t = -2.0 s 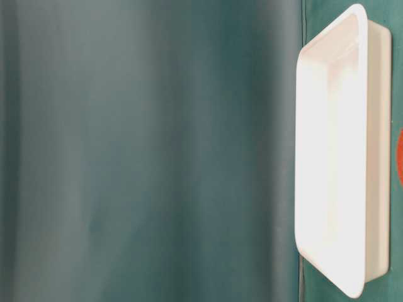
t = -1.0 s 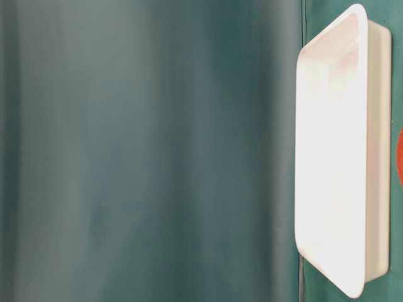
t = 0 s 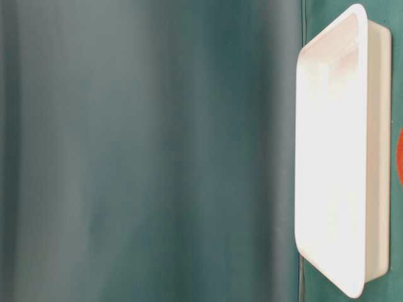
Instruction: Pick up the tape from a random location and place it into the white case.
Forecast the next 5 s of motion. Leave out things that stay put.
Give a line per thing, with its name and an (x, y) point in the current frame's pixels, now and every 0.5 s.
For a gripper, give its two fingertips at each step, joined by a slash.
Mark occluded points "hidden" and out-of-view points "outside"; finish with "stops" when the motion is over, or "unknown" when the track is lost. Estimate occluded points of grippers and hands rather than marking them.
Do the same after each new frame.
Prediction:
left gripper: outside outside (49, 276)/(84, 229) (124, 246)/(139, 203) (199, 215)/(194, 177) (262, 191)/(240, 155) (275, 190)/(250, 155) (289, 188)/(259, 154) (300, 187)/(267, 154) outside outside

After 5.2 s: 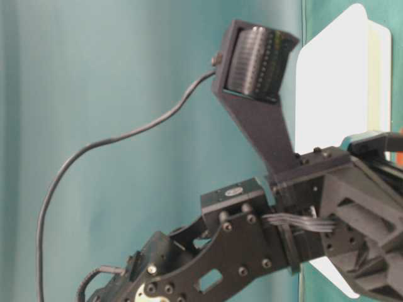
white tape roll: hidden hidden hidden hidden (373, 206) (263, 215) (181, 221) (160, 223) (160, 223) (164, 198) (166, 166)
left gripper: outside outside outside outside (377, 201)/(356, 181) (268, 210)/(253, 188) (187, 217)/(174, 193) (167, 219)/(155, 195) (167, 219)/(154, 195) (171, 196)/(162, 182) (172, 169)/(169, 164)

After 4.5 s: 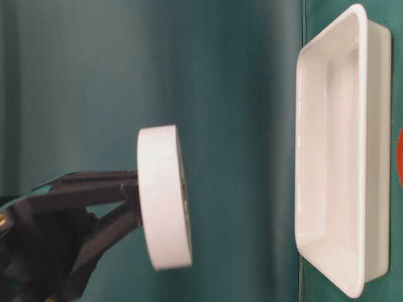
white tape roll: (164, 198) (166, 165) (170, 157) (173, 149) (172, 144) (173, 147) (183, 149) (223, 150) (288, 152) (320, 155) (333, 155)
left gripper: (171, 195)/(162, 181) (173, 169)/(169, 164) (176, 161)/(172, 158) (179, 154)/(176, 151) (178, 149)/(175, 147) (179, 152)/(176, 149) (188, 154)/(186, 151) (228, 154)/(225, 152) (293, 155)/(290, 153) (324, 158)/(319, 155) (333, 155)/(327, 152)

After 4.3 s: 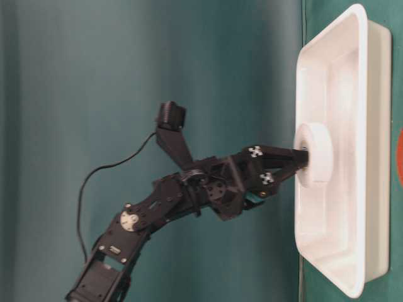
white tape roll: (314, 155) (328, 155) (342, 154) (347, 154) stops
left gripper: (320, 159)/(316, 156) (329, 156)/(324, 153) (339, 153)/(332, 151) (327, 154)/(319, 152) (268, 151)/(263, 150) (263, 149)/(255, 145) (304, 140)/(279, 133) (259, 170)/(238, 158) (154, 261)/(150, 236) outside outside

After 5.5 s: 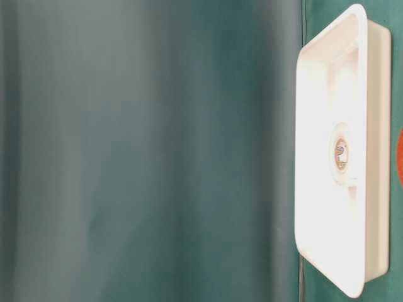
right gripper: outside outside outside (153, 44)/(147, 69) (172, 120)/(161, 133) (230, 120)/(213, 134) (254, 122)/(234, 135) (263, 123)/(241, 136) (263, 123)/(241, 136) (329, 128)/(296, 140) (388, 138)/(361, 151)

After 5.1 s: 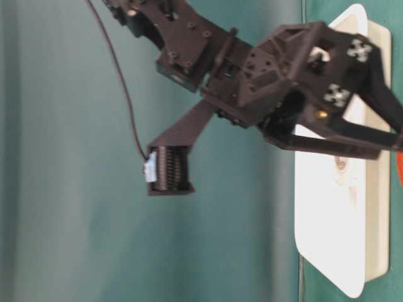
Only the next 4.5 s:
red tape roll: (402, 157) (402, 157) (402, 157) (402, 157) (400, 155) (366, 155) (263, 161) (197, 154) stops
right gripper: (402, 141)/(379, 154) (402, 148)/(402, 155) outside outside outside (375, 153)/(373, 153) (279, 162)/(269, 162) (206, 155)/(198, 156) stops

